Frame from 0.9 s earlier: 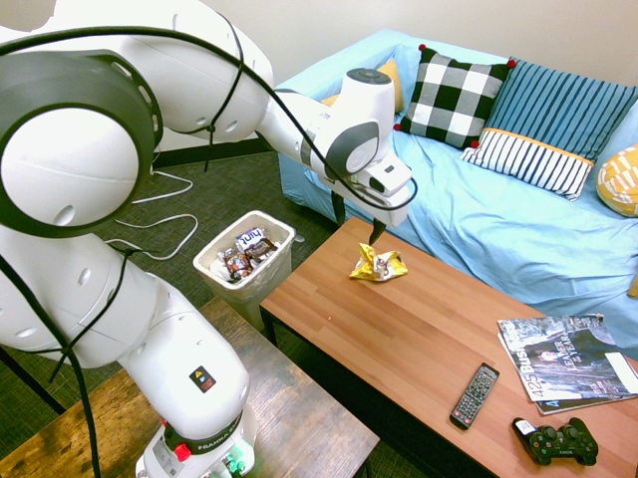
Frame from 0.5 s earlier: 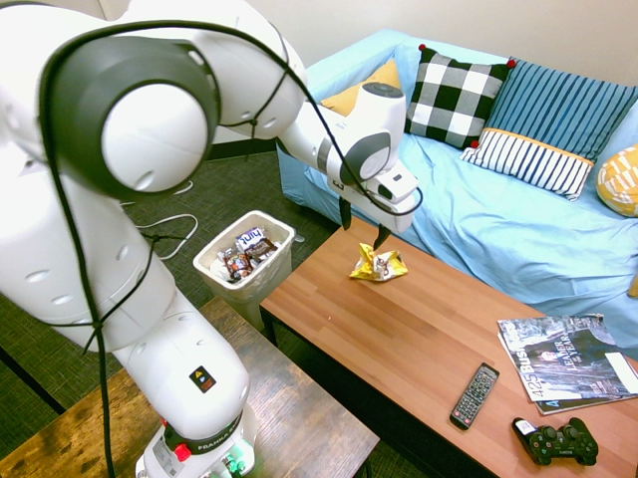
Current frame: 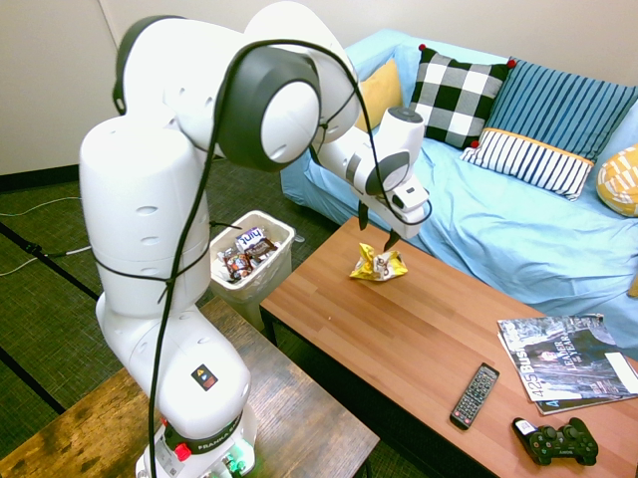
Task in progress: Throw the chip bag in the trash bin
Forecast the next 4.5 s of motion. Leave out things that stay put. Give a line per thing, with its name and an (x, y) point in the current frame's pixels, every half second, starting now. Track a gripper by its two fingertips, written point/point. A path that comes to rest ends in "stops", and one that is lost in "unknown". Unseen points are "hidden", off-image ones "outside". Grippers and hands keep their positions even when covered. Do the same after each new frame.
yellow chip bag: (378, 265) (378, 265) (378, 265) (378, 265) (380, 269) (364, 237) (306, 208) (260, 214) (253, 225) (268, 231)
gripper: (387, 248)/(366, 228) (392, 253)/(375, 234) (393, 267)/(377, 249) (391, 274)/(376, 255) (392, 273)/(381, 260) (377, 239)/(373, 235) (308, 196)/(308, 196) (265, 206)/(265, 206) (258, 214)/(258, 214) (265, 213)/(262, 212)

